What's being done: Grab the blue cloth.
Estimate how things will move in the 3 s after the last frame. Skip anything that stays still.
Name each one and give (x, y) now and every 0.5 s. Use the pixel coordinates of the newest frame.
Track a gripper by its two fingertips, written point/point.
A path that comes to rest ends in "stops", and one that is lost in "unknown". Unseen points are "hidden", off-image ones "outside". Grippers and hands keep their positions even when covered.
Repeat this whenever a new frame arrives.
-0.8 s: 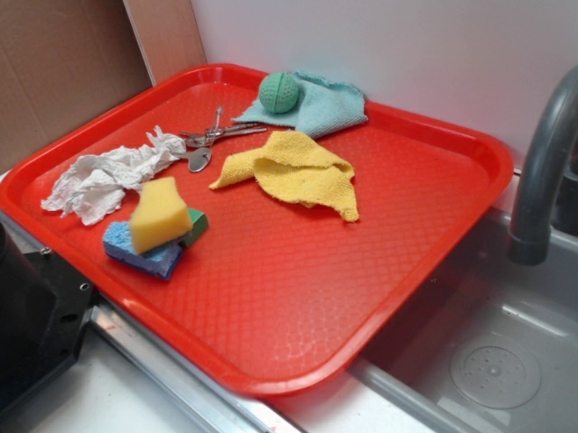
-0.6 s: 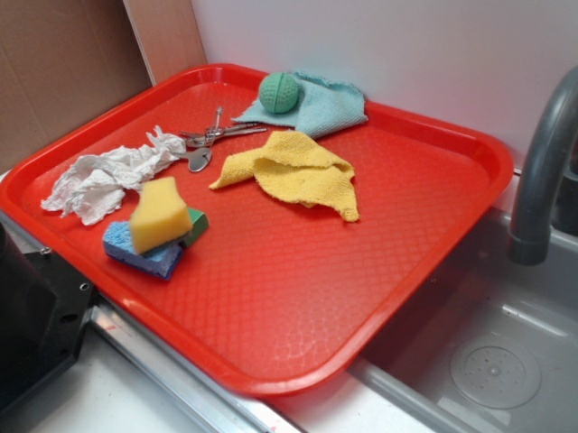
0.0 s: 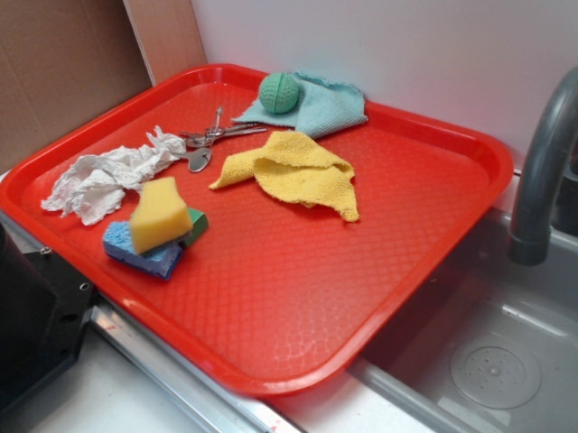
light blue cloth: (309, 105) (309, 105) (309, 105) (309, 105) (278, 95) (239, 82) (201, 69)
green ball: (279, 93) (279, 93) (279, 93) (279, 93) (262, 92) (240, 91) (219, 90)
robot's right gripper: outside (166, 10)/(225, 16) (228, 70)/(284, 75) (262, 122)/(316, 130) (296, 127)/(341, 138) (276, 123)/(295, 129) (186, 73)/(199, 76)

